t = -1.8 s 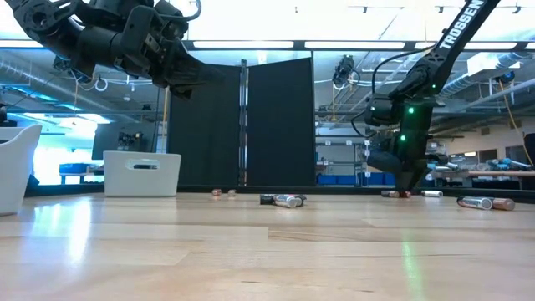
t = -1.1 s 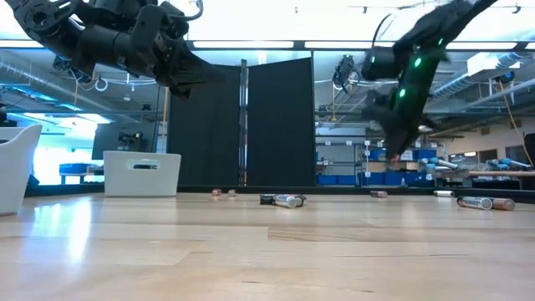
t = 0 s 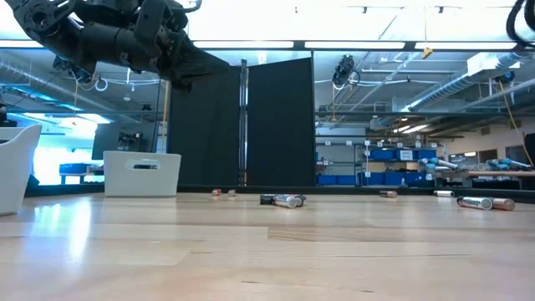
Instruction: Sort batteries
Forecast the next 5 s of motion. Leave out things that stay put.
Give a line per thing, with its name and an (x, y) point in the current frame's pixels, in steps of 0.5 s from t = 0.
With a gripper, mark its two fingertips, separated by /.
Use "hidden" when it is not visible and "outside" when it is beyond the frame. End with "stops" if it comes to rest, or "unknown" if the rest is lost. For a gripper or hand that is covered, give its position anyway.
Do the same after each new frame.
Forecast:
robot's right gripper: outside outside outside (461, 134)/(461, 134) (432, 166)/(432, 165) (431, 168)/(431, 168) (416, 161)/(416, 161) (423, 169)/(423, 169) (418, 169)/(418, 169) (400, 176)/(401, 176) (412, 172)/(412, 172)

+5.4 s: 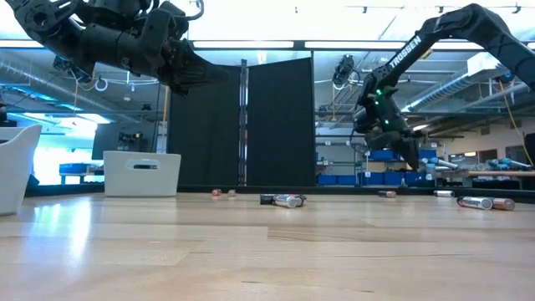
black and copper battery: (387, 194) (387, 194) (387, 194) (387, 194) (387, 194) (387, 194) (387, 194) (384, 194) (328, 153) (290, 70) (282, 40)
robot's left gripper: (227, 76)/(227, 76) (227, 77)/(227, 76) (227, 77)/(227, 76) (227, 78)/(227, 77) (227, 78)/(227, 78) (227, 77)/(227, 76) (227, 78)/(227, 77) (227, 78)/(227, 78) (230, 62)/(230, 61) (236, 38)/(236, 36) (267, 32)/(267, 15)
robot's right gripper: (415, 168)/(415, 168) (407, 170)/(407, 170) (431, 177)/(431, 177) (412, 160)/(412, 160) (392, 152)/(392, 152) (374, 158)/(376, 158) (380, 187)/(392, 187) (383, 203)/(393, 202) (334, 164)/(337, 165) (288, 69)/(290, 72) (286, 44)/(287, 47)

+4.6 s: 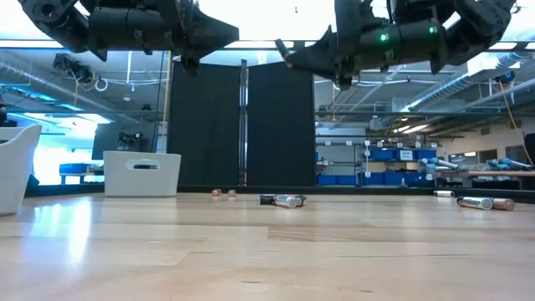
black and copper battery: (283, 52) (282, 37) (281, 21) (280, 6) hidden hidden hidden hidden hidden hidden hidden
robot's left gripper: (239, 36)/(239, 31) (274, 32)/(275, 15) (289, 20)/(290, 11) outside outside outside outside outside (2, 91)/outside (168, 82)/(168, 82) (205, 88)/(205, 88)
robot's right gripper: (287, 59)/(288, 62) (286, 43)/(287, 46) (286, 41)/(287, 44) (286, 40)/(289, 50) (287, 67)/(291, 75) (289, 82)/(291, 84) (289, 84)/(289, 85) (289, 86)/(289, 87) (290, 89)/(290, 89) (305, 104)/(305, 105) (324, 146)/(325, 149)

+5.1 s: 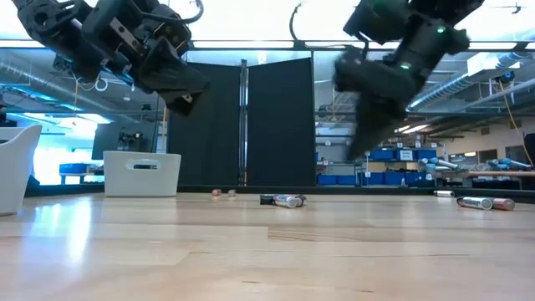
silver and black battery: (475, 202) (475, 202) (475, 202) (475, 202) (457, 197) (364, 151) (284, 59) (278, 48) (276, 47) (275, 48) (251, 69)
robot's left gripper: (208, 85)/(208, 85) (208, 85)/(208, 84) (206, 90)/(205, 90) (206, 90)/(205, 89) (208, 89)/(208, 89) (226, 83)/(226, 81) (243, 66)/(245, 51) (267, 54)/(269, 33) (285, 59)/(287, 38) (285, 50)/(285, 42) (265, 70)/(265, 64)
robot's right gripper: (351, 161)/(352, 164) (483, 176)/(461, 172) (501, 199)/(462, 189) (492, 211)/(457, 201) (489, 210)/(464, 206) (354, 156)/(347, 150) (278, 56)/(279, 52) (275, 51)/(276, 46) (275, 51)/(276, 46) (276, 52)/(277, 47) (297, 75)/(299, 63)

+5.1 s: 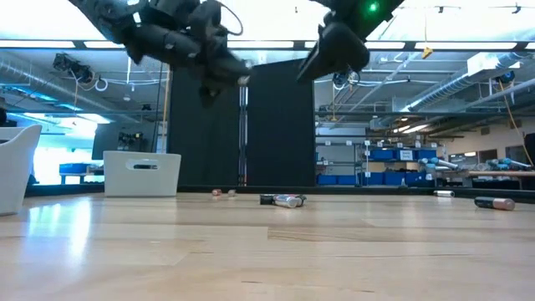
silver and black battery: (245, 74) (174, 125) (151, 157) (148, 166) hidden hidden hidden hidden hidden hidden hidden
silver and black battery: (280, 201) (280, 201) (280, 201) (280, 201) (280, 201) (280, 201) (281, 201) (281, 201) (285, 200) (290, 200) (295, 199)
dark battery with copper end: (288, 201) (288, 201) (288, 201) (288, 201) (288, 201) (288, 201) (295, 201) (307, 201) (334, 201) (371, 201) (406, 200)
red and black battery: (290, 199) (290, 199) (290, 199) (290, 199) (290, 199) (290, 199) (290, 199) (289, 199) (267, 158) (231, 91) (217, 53)
robot's left gripper: (251, 82)/(252, 77) (167, 137)/(168, 136) (142, 164)/(143, 164) (138, 183)/(139, 183) (152, 167)/(155, 168) (195, 127)/(198, 123) (213, 93)/(213, 85) (214, 91)/(213, 82) (215, 88)/(214, 80) (218, 40)/(214, 28) (213, 13)/outside
robot's right gripper: (302, 82)/(303, 73) (309, 93)/(309, 93) (308, 94)/(308, 94) (316, 120)/(316, 119) (314, 118)/(314, 117) (303, 121)/(303, 122) (289, 170)/(290, 171) (285, 192)/(284, 191) (285, 200)/(284, 199) (227, 103)/(228, 104) (223, 48)/(225, 50)

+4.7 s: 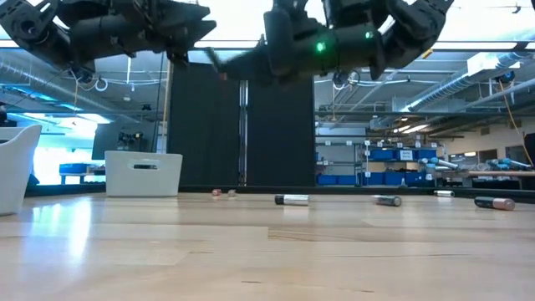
silver and black battery: (292, 200) (297, 199) (301, 198) (307, 197) (312, 197) (317, 196) (321, 195) (325, 194) (329, 193) (332, 193) (335, 192)
dark battery with copper end: (386, 201) (419, 200) (451, 199) (482, 199) (510, 199) (521, 199) stops
red and black battery: (217, 64) (217, 45) (218, 27) (218, 18) (203, 14) (173, 21) (142, 34) (110, 47) (199, 18) hidden hidden
robot's left gripper: (216, 22)/(210, 10) (215, 15)/(206, 1) (236, 11)/outside (235, 4)/(233, 0) outside (165, 30)/(161, 25) outside (112, 64)/(109, 58) outside outside outside
robot's right gripper: (220, 67)/(222, 68) (223, 38)/(226, 40) (222, 31)/(225, 33) (222, 31)/(225, 34) (224, 63)/(237, 68) (240, 120)/(245, 118) (245, 130)/(245, 130) (260, 110)/(260, 110) (285, 41)/(285, 43) outside outside

